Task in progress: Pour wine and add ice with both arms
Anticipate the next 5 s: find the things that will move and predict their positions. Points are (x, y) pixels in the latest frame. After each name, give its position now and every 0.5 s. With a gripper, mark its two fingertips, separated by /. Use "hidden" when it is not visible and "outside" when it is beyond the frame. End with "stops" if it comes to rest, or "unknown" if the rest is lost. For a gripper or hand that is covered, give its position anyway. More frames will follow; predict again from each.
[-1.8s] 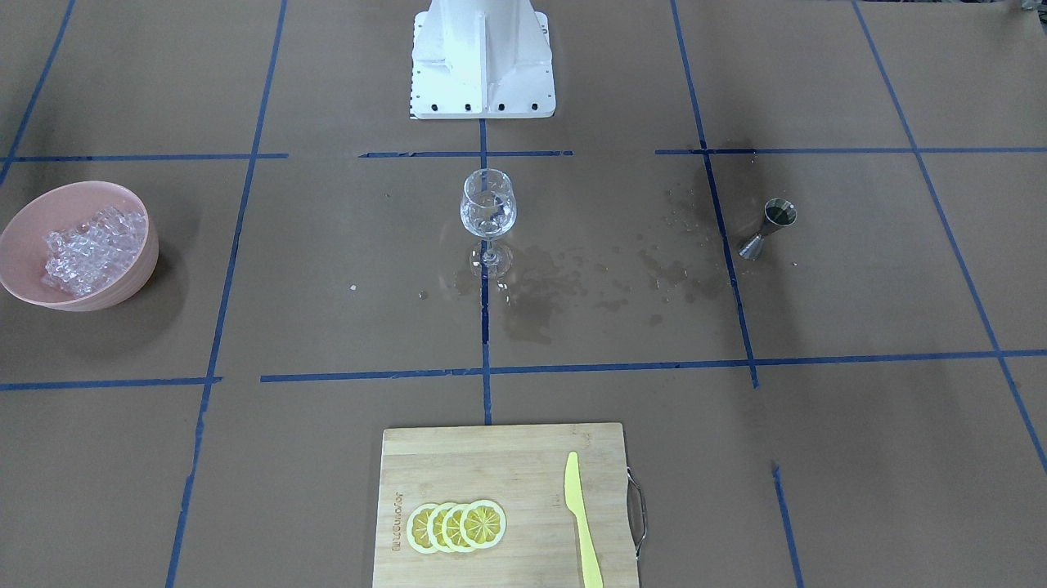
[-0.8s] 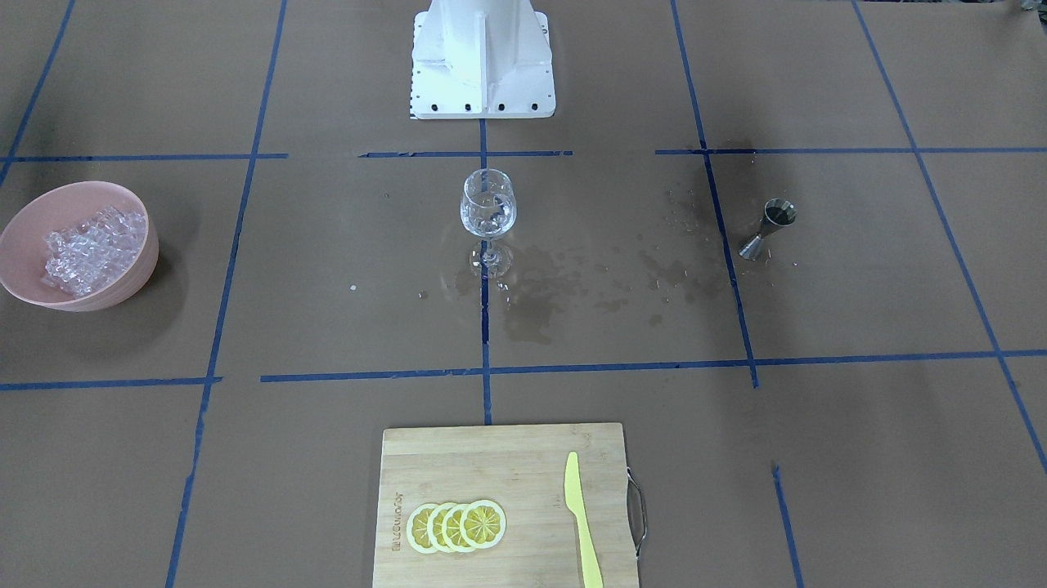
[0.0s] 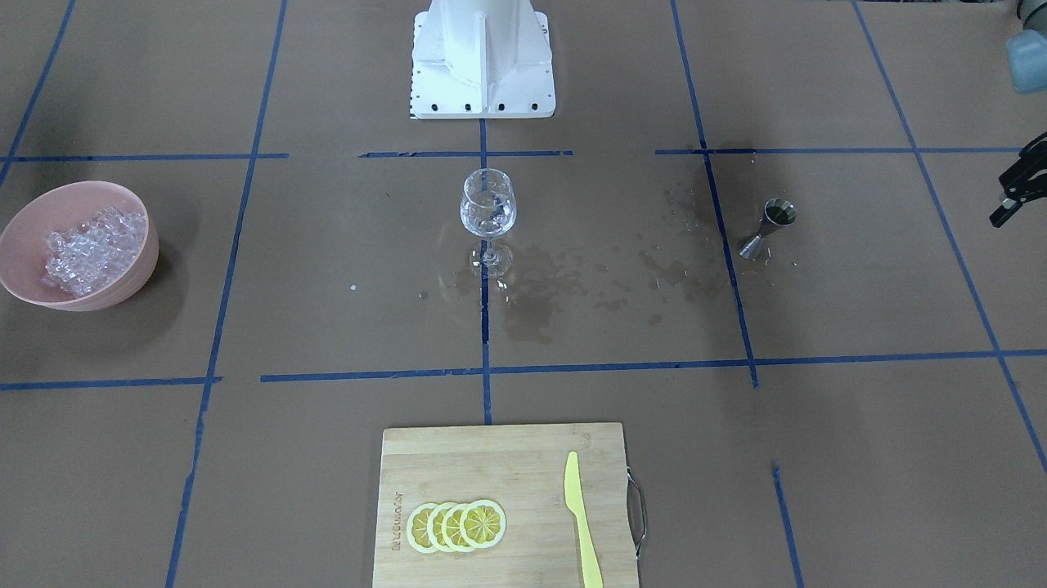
robot's left gripper: outside/(997, 224) (956, 255)/(892, 229) (853, 226)/(799, 205) (833, 202)/(775, 189) (818, 196)/(761, 186) (808, 204)/(753, 195) (799, 216)/(745, 207) (780, 226)/(729, 218) (782, 232)/(734, 224) (785, 235)/(739, 228) (786, 242)/(740, 236)

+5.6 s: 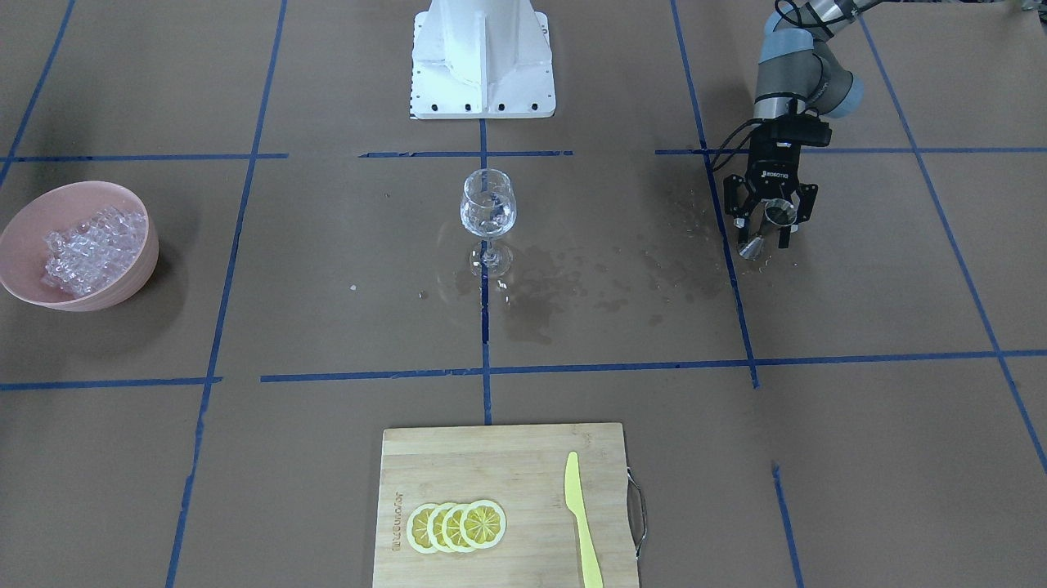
steel jigger: (767, 229) (767, 229) (767, 229) (769, 228) (772, 228) (767, 222) (740, 203) (711, 184) (656, 181) (610, 178) (582, 177)
robot's left gripper: (783, 248)/(743, 243) (779, 250)/(747, 246) (771, 250)/(755, 248) (771, 250)/(757, 248) (771, 252)/(758, 250) (763, 245)/(750, 242) (742, 230)/(728, 227) (713, 216)/(698, 212) (657, 212)/(643, 208) (599, 216)/(584, 213) (569, 213)/(555, 211)

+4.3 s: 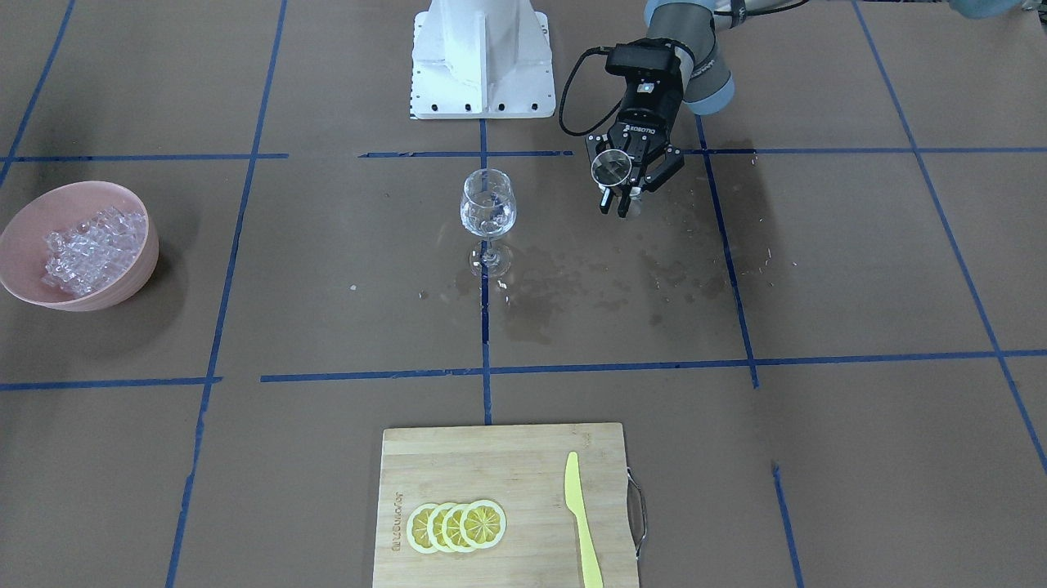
steel jigger: (620, 178) (592, 177) (564, 176) (537, 175) (529, 173) (527, 173) (535, 178) (537, 181) stops
robot's left gripper: (619, 214)/(605, 211) (574, 216)/(560, 214) (564, 207)/(552, 206) (539, 203)/(529, 202) (527, 199)/(520, 198) (530, 205)/(524, 203) (537, 206)/(531, 204) (537, 208)/(532, 206) stops

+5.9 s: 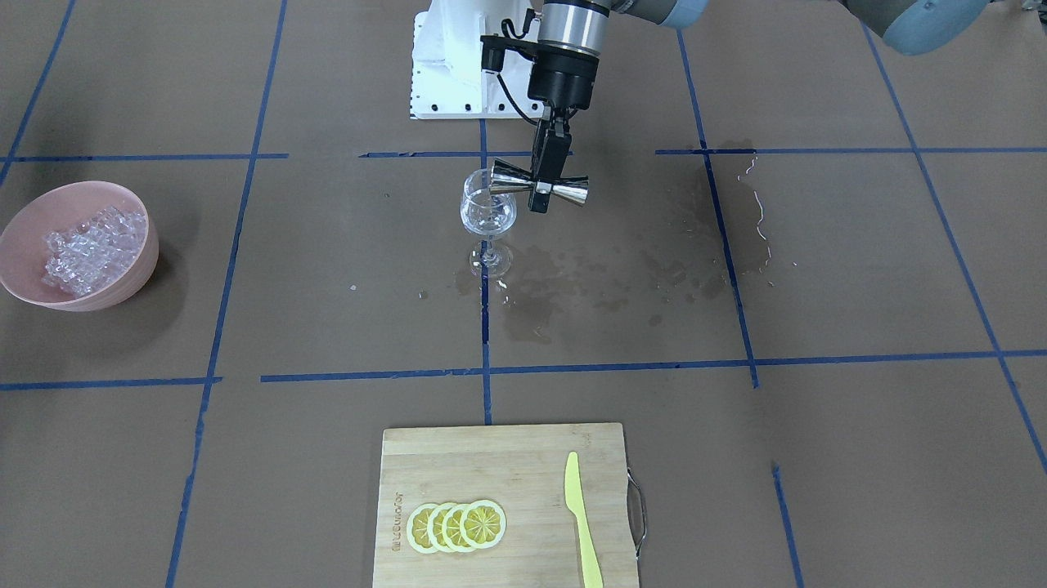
steel jigger: (538, 186) (549, 183) (572, 183) (688, 191) (804, 199) (807, 201) (786, 201) (773, 200) stops
robot's left gripper: (540, 211)/(538, 208) (545, 206)/(540, 203) (607, 219)/(597, 216) (739, 227)/(724, 225) (822, 230)/(807, 228) (816, 233)/(802, 230) (776, 228)/(763, 224) stops

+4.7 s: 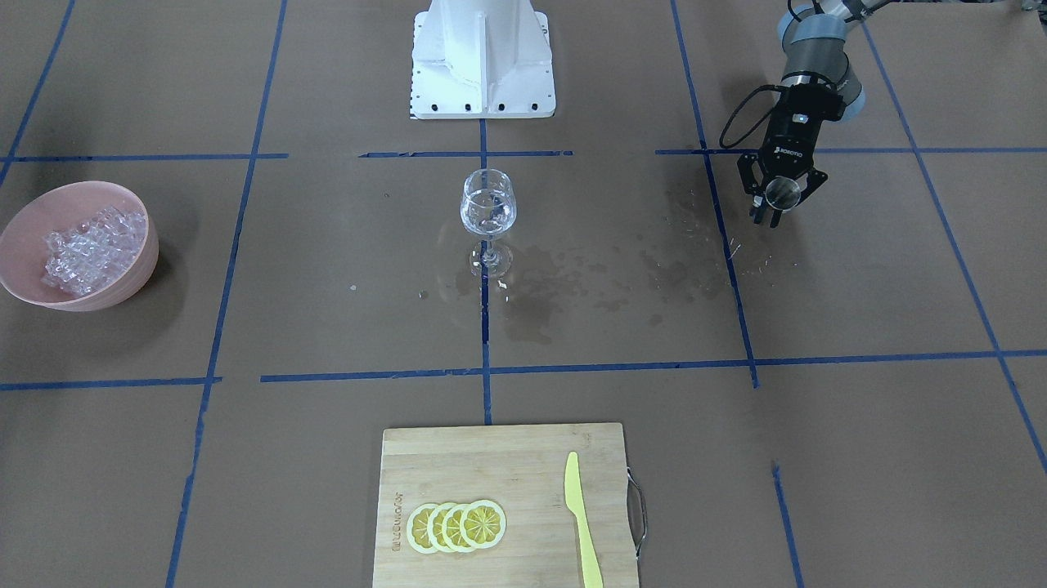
robot's left gripper: (771, 226)/(759, 223) (769, 226)/(756, 223) (770, 226)/(755, 222) (773, 227)/(753, 222) (772, 227)/(753, 222) (767, 228)/(748, 222) (764, 229)/(745, 222) (775, 229)/(739, 217) (787, 222)/(737, 203) (785, 200)/(737, 178) (827, 192)/(780, 169)

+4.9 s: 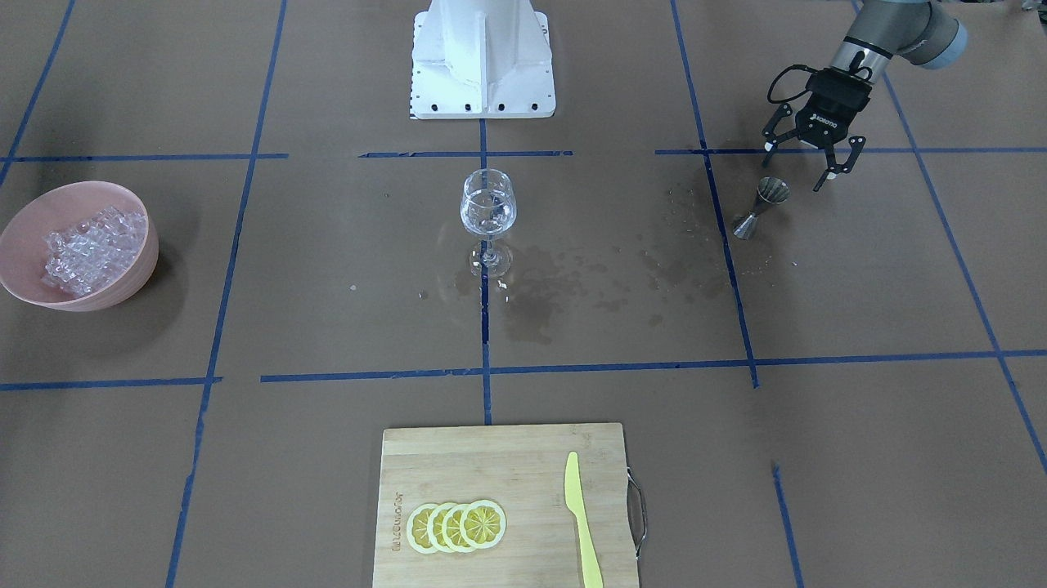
clear ice cube: (92, 243) (92, 243) (92, 243) (92, 243) (92, 243) (92, 243) (92, 243) (108, 242) (149, 233) (278, 197) (407, 161)
robot's left gripper: (812, 191)/(765, 169) (882, 206)/(832, 185) (930, 219)/(876, 196) (976, 228)/(919, 207) (978, 228)/(923, 208) (980, 227)/(924, 207) (980, 227)/(924, 207) (980, 225)/(924, 205) (975, 229)/(919, 209) (945, 251)/(894, 232) (938, 262)/(887, 245)
robot's right gripper: outside outside (27, 221)/outside (90, 232)/(37, 236) (98, 232)/(53, 232) (105, 237)/(64, 235) (96, 241)/(80, 240) (100, 231)/(84, 231) (160, 237)/(144, 238) (338, 203)/(321, 202) (458, 153)/(441, 152)

